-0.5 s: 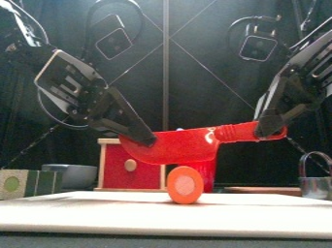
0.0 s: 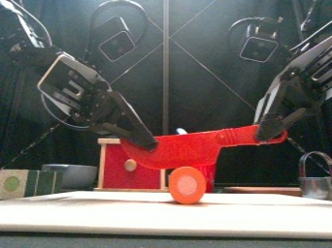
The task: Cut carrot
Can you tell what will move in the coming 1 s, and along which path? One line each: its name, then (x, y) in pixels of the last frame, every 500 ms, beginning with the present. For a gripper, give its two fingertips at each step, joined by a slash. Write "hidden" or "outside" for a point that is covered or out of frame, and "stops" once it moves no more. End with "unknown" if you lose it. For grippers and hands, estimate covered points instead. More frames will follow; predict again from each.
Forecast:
red toy knife: (196, 148) (198, 154) (195, 177)
orange toy carrot: (187, 185) (186, 185) (171, 184)
left gripper: (153, 148)/(156, 143) (154, 154)/(157, 150) (148, 171)/(151, 167)
right gripper: (260, 139)/(256, 134) (263, 149)/(258, 143) (257, 182)/(252, 174)

